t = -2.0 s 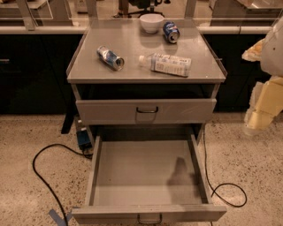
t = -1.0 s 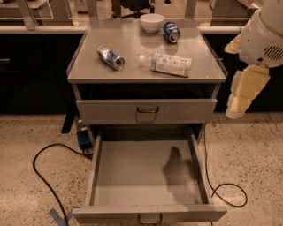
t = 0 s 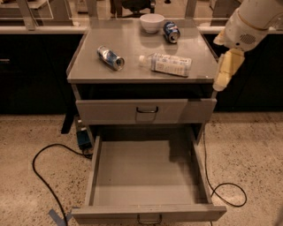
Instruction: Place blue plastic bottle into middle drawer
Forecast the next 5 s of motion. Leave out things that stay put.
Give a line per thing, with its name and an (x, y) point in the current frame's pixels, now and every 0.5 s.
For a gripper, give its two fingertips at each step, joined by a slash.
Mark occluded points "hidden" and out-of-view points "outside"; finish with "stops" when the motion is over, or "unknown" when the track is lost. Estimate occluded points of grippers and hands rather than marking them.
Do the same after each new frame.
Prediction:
robot gripper with yellow fingers: (217, 89)/(214, 41) (210, 86)/(208, 42) (201, 86)/(199, 41) (195, 83)/(194, 40) (190, 81)/(188, 39) (183, 79)/(182, 40) (177, 81)/(175, 43) (172, 83)/(169, 47) (168, 83)/(166, 51) (165, 82)/(164, 53) (162, 76)/(163, 53)

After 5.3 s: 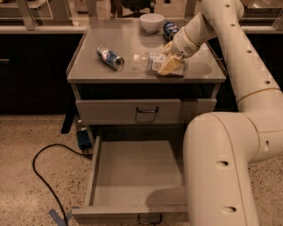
clear plastic bottle with white cap: (162, 64) (162, 66) (159, 77) (159, 79) (159, 84) (159, 90) (163, 106) (164, 114) (165, 125) (168, 141) (169, 157)
robot gripper with yellow fingers: (161, 73)/(162, 53) (160, 76)/(161, 55) (155, 87)/(157, 66) (155, 89)/(156, 67) (156, 95)/(156, 71) (156, 102)/(157, 76) (159, 117)/(160, 92) (160, 125)/(161, 101) (161, 136)/(163, 113) (163, 151)/(165, 129) (165, 167)/(168, 145)

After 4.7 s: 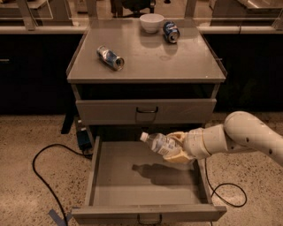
clear plastic bottle with white cap: (169, 147) (169, 158) (168, 161) (162, 165) (155, 169) (151, 172) (152, 174) (151, 179) (150, 181) stops
robot gripper with yellow fingers: (164, 158)/(166, 136) (165, 168)/(167, 146) (165, 171)/(166, 149) (159, 175)/(160, 153) (153, 178)/(154, 158) (149, 181)/(150, 161) (149, 183)/(150, 163) (149, 187)/(150, 168) (148, 189)/(149, 170) stops

